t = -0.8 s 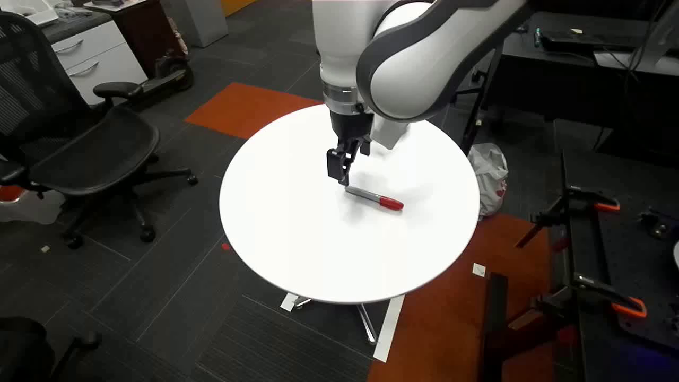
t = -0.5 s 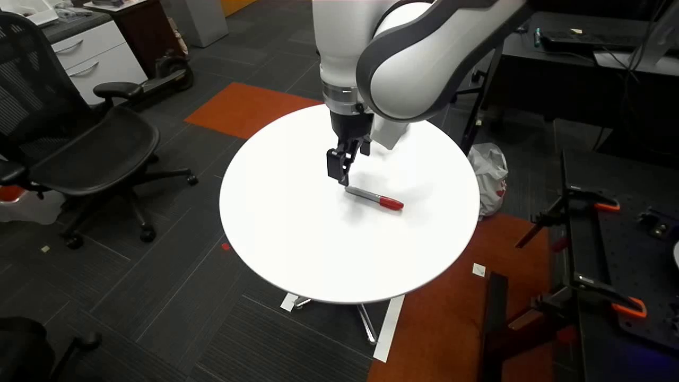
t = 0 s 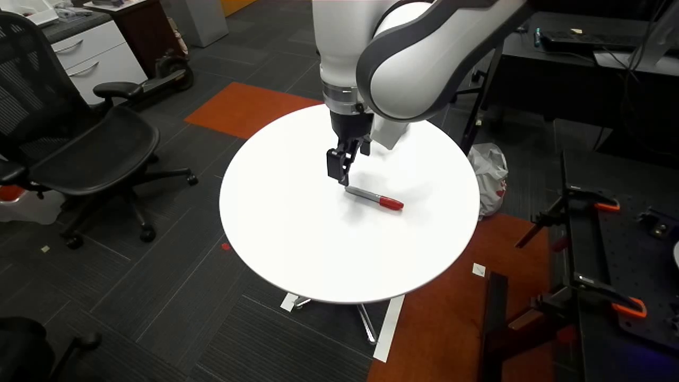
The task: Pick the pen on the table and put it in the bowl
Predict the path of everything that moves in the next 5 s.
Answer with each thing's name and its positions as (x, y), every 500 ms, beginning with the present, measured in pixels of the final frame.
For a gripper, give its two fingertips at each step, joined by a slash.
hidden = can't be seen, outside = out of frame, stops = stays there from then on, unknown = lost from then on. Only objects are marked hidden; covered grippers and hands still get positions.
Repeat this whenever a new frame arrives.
gray marker with red cap: (375, 197) (375, 197) (375, 197) (375, 197) (375, 197) (375, 197) (371, 189) (361, 148) (362, 89) (371, 70) (374, 80)
gripper: (363, 154)/(344, 182) (363, 154)/(344, 182) (361, 159)/(342, 186) (364, 166)/(346, 193) (368, 172)/(353, 199) (365, 184)/(358, 197) (361, 189)/(357, 194) (344, 140)/(340, 145) (349, 72)/(343, 74) (365, 55)/(359, 56) (373, 73)/(366, 74)

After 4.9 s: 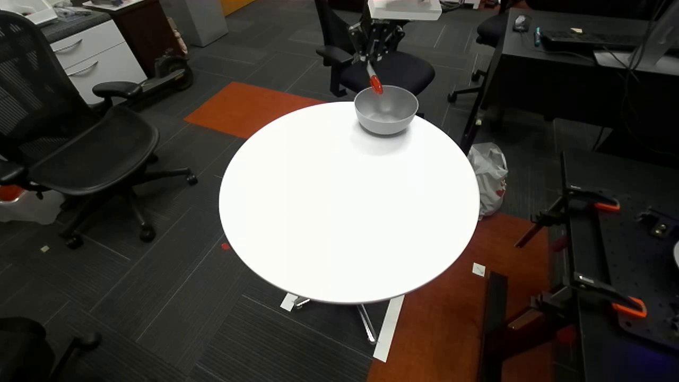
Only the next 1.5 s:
gray marker with red cap: (373, 76) (375, 91) (377, 105) (379, 115)
gripper: (371, 68)/(364, 68) (377, 86)/(370, 86) (385, 88)/(365, 87) (391, 85)/(360, 84)

